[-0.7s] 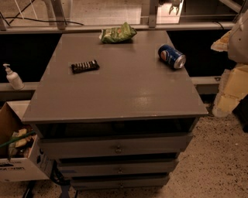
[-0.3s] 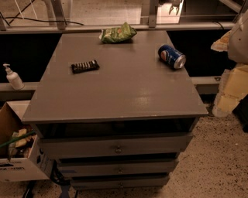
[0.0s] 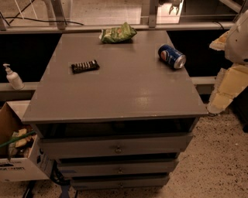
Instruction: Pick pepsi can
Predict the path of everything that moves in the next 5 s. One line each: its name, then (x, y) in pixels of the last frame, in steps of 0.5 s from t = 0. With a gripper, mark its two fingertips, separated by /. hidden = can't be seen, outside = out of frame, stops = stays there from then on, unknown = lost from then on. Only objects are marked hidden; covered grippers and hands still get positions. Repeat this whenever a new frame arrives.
robot gripper: (213, 111)/(211, 46) (200, 95)/(209, 40) (192, 85)/(208, 38) (186, 79)/(206, 38) (181, 73)/(204, 38) (169, 69)/(193, 37) (163, 67)/(187, 38) (160, 66)/(183, 40) (159, 65)/(181, 42) (160, 65)/(179, 44) (162, 63)/(173, 49)

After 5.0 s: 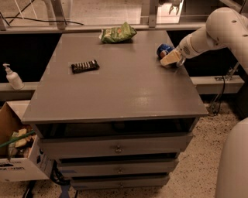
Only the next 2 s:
blue Pepsi can: (170, 55) (169, 54) (166, 50) (162, 45) (157, 42)
robot gripper: (162, 63)/(173, 49) (164, 60)/(172, 48) (161, 55)/(169, 43) (158, 50)/(166, 38) (153, 47)/(163, 33)

